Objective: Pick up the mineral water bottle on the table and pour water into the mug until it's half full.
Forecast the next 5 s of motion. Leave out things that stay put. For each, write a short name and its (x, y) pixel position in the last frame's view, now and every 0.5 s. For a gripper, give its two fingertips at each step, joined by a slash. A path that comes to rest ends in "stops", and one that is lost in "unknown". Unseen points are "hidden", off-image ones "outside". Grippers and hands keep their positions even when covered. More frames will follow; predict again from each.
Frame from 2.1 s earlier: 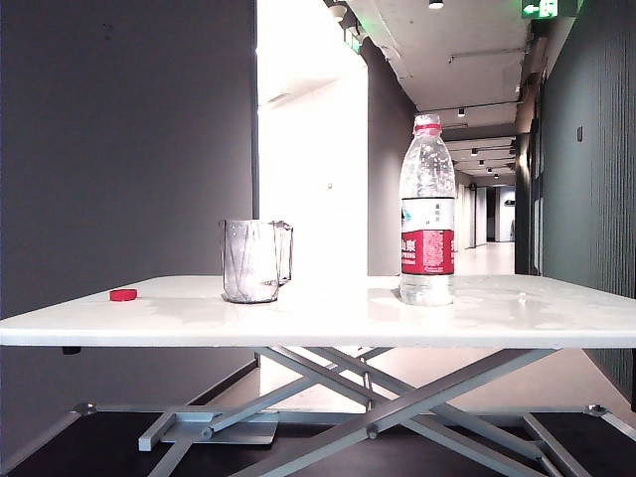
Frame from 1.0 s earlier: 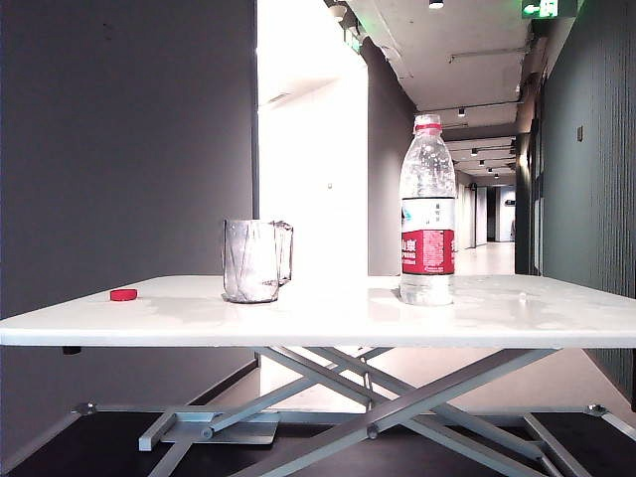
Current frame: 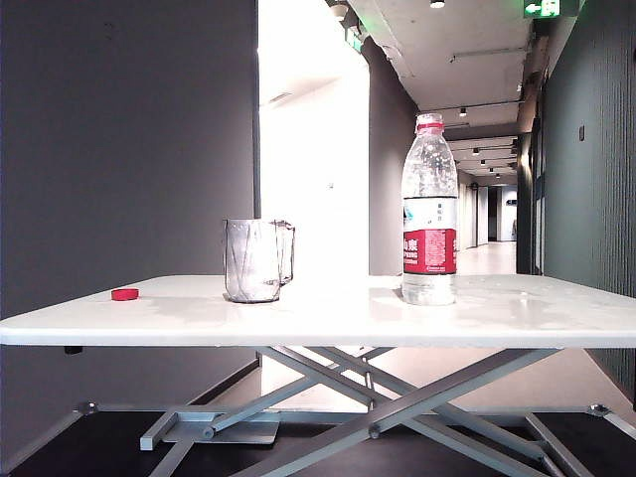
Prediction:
clear water bottle with red label: (427, 211) (427, 211) (427, 211) (427, 211) (427, 211) (427, 211) (427, 211) (430, 212) (424, 209) (400, 201) (370, 201)
robot's right gripper: outside (576, 65)/outside (493, 155)/(546, 165) (438, 224)/(479, 231) (401, 233)/(438, 239) (400, 231)/(437, 238) (399, 225)/(436, 231) (405, 220)/(429, 223) (408, 219)/(423, 222) (387, 207)/(400, 210) (359, 218)/(373, 212)

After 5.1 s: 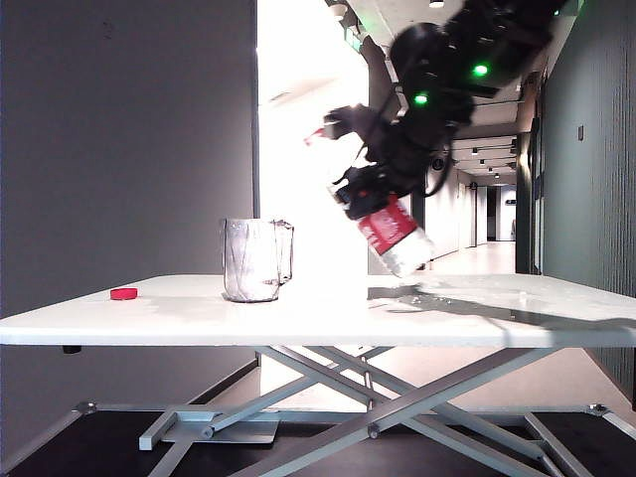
clear water bottle with red label: (365, 202) (353, 209) (352, 212) (359, 211) (366, 203) (369, 199) (357, 197) (339, 199) (351, 191) (390, 197) (394, 212)
robot's right gripper: (353, 216)/(367, 209) (351, 236)/(362, 223) (355, 233)/(362, 217) (357, 229)/(359, 212) (366, 219)/(365, 200) (372, 216)/(371, 198) (370, 208)/(368, 189) (337, 220)/(345, 204) (338, 206)/(355, 203) (371, 206)/(387, 207) (366, 222)/(399, 224)

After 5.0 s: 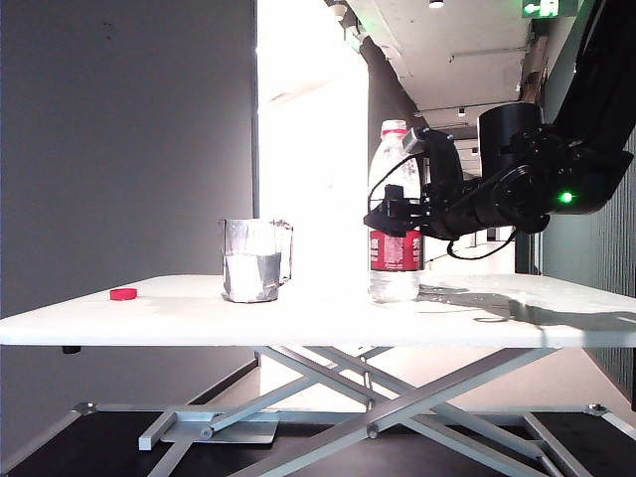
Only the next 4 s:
robot's right gripper: (366, 221)/(398, 224) (358, 221)/(395, 226) (381, 207)/(411, 217) (444, 173)/(468, 189) (531, 137)/(531, 137) outside outside outside outside

